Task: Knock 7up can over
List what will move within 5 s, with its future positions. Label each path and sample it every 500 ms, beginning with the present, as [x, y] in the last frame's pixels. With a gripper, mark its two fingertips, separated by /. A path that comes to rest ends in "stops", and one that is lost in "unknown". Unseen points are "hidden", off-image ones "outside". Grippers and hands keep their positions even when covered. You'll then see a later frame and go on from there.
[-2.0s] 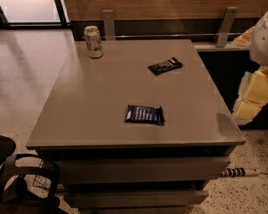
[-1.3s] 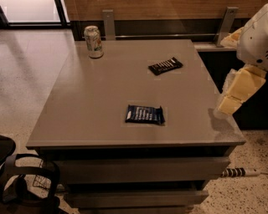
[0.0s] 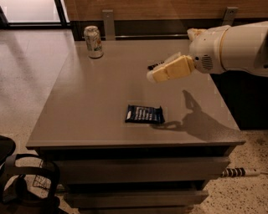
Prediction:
robot gripper with yellow fingers: [149, 77]/[188, 32] [149, 68]/[192, 24] [147, 64]/[190, 21] [133, 48]/[175, 13] [119, 35]/[161, 7] [104, 35]/[143, 11] [92, 40]/[129, 21] [87, 42]/[124, 24] [82, 44]/[119, 28] [83, 46]/[117, 29] [84, 48]/[116, 31]

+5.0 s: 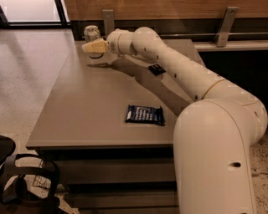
silver 7up can: [94, 42] [94, 42] [94, 42] [94, 41] [93, 41] [94, 42] [100, 43] [106, 37] [111, 32] [109, 34] [105, 41]
robot gripper with yellow fingers: [84, 48]/[116, 31] [81, 47]/[110, 31] [81, 45]/[103, 32] [83, 43]/[97, 35] [83, 42]/[93, 36] [84, 42]/[94, 37] [90, 42]/[100, 37] [95, 38]/[105, 33] [100, 34]/[110, 29] [98, 39]/[108, 33] [95, 46]/[105, 40]

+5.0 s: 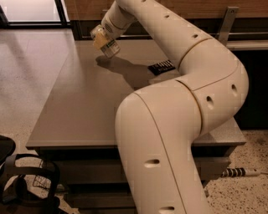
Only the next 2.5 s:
silver 7up can: [105, 41] [105, 48] [102, 54] [100, 57] stops
robot gripper with yellow fingers: [95, 46]/[105, 40] [94, 53]/[104, 46] [92, 60]/[102, 52] [89, 65]/[99, 57] stops

